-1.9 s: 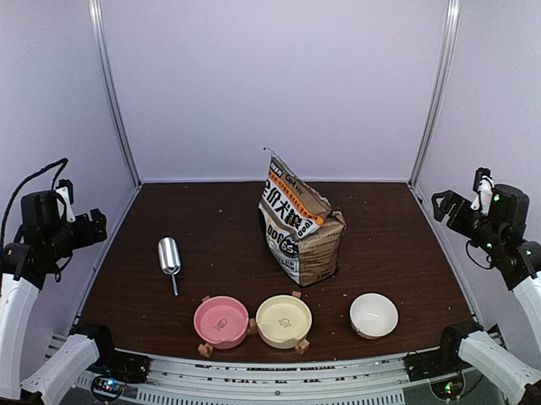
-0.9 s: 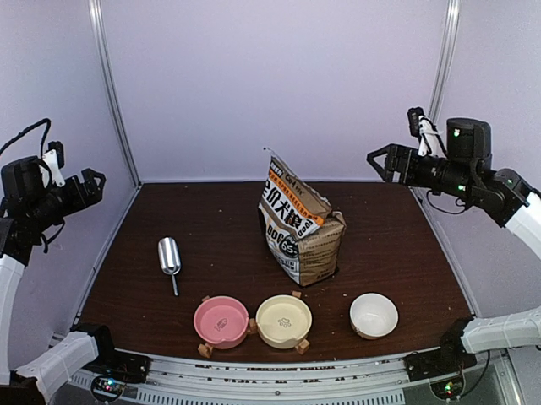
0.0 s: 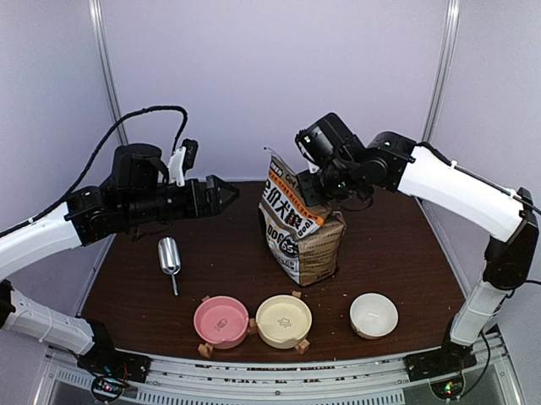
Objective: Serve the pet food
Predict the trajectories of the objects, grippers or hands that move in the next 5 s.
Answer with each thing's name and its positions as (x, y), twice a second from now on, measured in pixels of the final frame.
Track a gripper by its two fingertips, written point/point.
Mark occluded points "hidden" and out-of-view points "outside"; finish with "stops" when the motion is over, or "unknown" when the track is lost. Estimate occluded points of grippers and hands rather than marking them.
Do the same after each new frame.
brown pet food bag: (298, 226) (289, 228) stops
robot's left gripper: (210, 198)/(238, 192) (198, 190)/(224, 179) (223, 198)/(246, 188) (251, 190)/(272, 179) (256, 185)/(276, 173) (260, 185)/(277, 175) (257, 181)/(264, 175) (263, 183)/(270, 179) (270, 181)/(274, 178) (274, 179)/(275, 179) (275, 178)/(275, 178)
robot's right gripper: (306, 188)/(313, 186) (284, 193)/(284, 193) (269, 194)/(280, 193) (294, 182)/(317, 180) (312, 201)/(330, 201) (295, 214)/(307, 214) (291, 216)/(303, 216) (290, 217)/(302, 216) (291, 216)/(303, 216) (288, 203)/(302, 202) (282, 191)/(295, 189)

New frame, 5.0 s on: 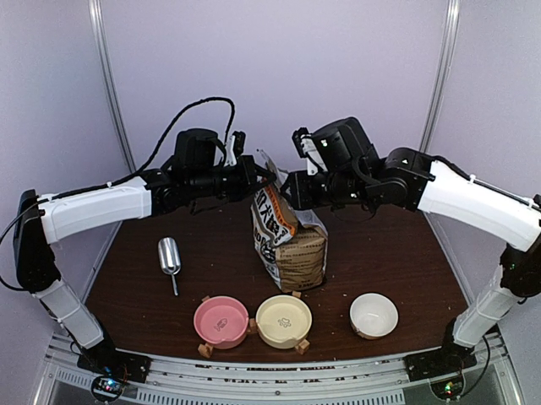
robot's left gripper: (275, 178)/(275, 178) (275, 178)/(276, 178) (276, 178)/(276, 178) (276, 178)/(276, 178) (275, 180)/(275, 180) (272, 180)/(272, 180) (269, 180)/(269, 179) (267, 176)/(267, 176) (254, 168)/(262, 162) (265, 171)/(271, 166) (267, 172)/(274, 167)
robot's right gripper: (282, 192)/(296, 190) (280, 186)/(291, 184) (275, 186)/(286, 184) (285, 182)/(285, 182) (286, 175)/(296, 173) (276, 163)/(286, 162) (274, 171)/(282, 169) (276, 173)/(281, 172) stops

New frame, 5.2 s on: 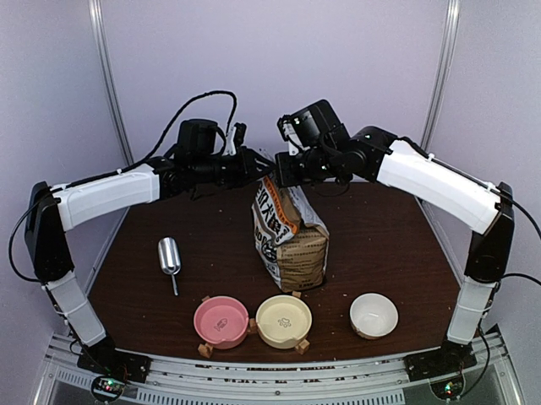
robot's left gripper: (270, 171)/(275, 168) (276, 169)/(279, 167) (281, 166)/(281, 166) (281, 166)/(281, 166) (281, 166)/(281, 166) (279, 171)/(279, 171) (279, 172)/(279, 172) (277, 176)/(278, 176) (277, 175)/(277, 175) (276, 174)/(277, 173) (273, 171)/(274, 170)
robot's right gripper: (280, 172)/(281, 172) (282, 171)/(283, 171) (285, 169)/(296, 167) (287, 160)/(297, 159) (285, 163)/(290, 162) (285, 166)/(289, 165) (284, 169)/(290, 167) (281, 163)/(290, 161) (280, 165)/(287, 163) (281, 167)/(285, 166) (282, 167)/(284, 167)

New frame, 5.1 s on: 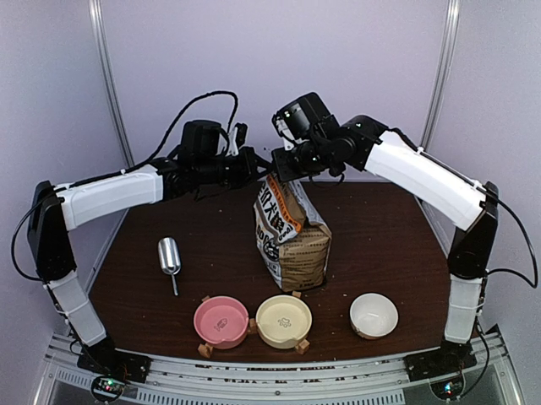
robot's left gripper: (273, 169)/(274, 169) (268, 170)/(276, 165) (271, 170)/(280, 165) (276, 171)/(284, 166) (285, 165)/(285, 165) (285, 165)/(285, 165) (283, 170)/(283, 170) (272, 171)/(280, 167) (272, 171)/(280, 166) (274, 172)/(283, 166) (277, 170)/(283, 166)
robot's right gripper: (282, 167)/(283, 167) (283, 168)/(283, 168) (288, 165)/(289, 165) (288, 166)/(288, 166) (288, 165)/(289, 165) (292, 165)/(293, 165) (298, 170)/(298, 170) (287, 169)/(287, 169) stops

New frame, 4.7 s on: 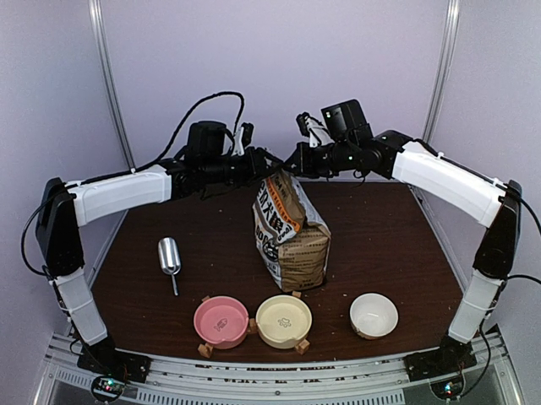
robot's left gripper: (275, 171)/(284, 166) (278, 170)/(283, 167) (278, 175)/(281, 173) (276, 175)/(283, 171) (253, 171)/(270, 160) (251, 168)/(267, 158) (251, 168)/(267, 159) (251, 170)/(267, 160) (251, 170)/(267, 161) (252, 171)/(267, 161) (255, 172)/(269, 162)
robot's right gripper: (284, 168)/(285, 168) (283, 170)/(283, 170) (284, 174)/(285, 174) (289, 179)/(289, 179) (284, 168)/(294, 167) (283, 163)/(292, 161) (282, 165)/(290, 163) (280, 164)/(290, 162) (278, 168)/(285, 166) (281, 168)/(282, 167) (280, 168)/(280, 168)

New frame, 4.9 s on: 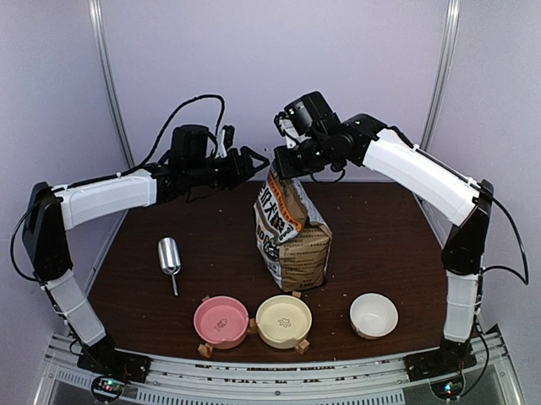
robot's left gripper: (254, 173)/(269, 163) (266, 168)/(274, 161) (273, 165)/(279, 159) (280, 159)/(281, 159) stops
robot's right gripper: (280, 168)/(280, 168) (279, 169)/(279, 168) (280, 169)/(280, 168) (282, 168)/(284, 168) (289, 156)/(297, 154) (281, 164)/(290, 161) (282, 166)/(288, 164) (285, 166)/(288, 164) (288, 171)/(292, 170) (282, 166)/(293, 163) (281, 166)/(291, 163)

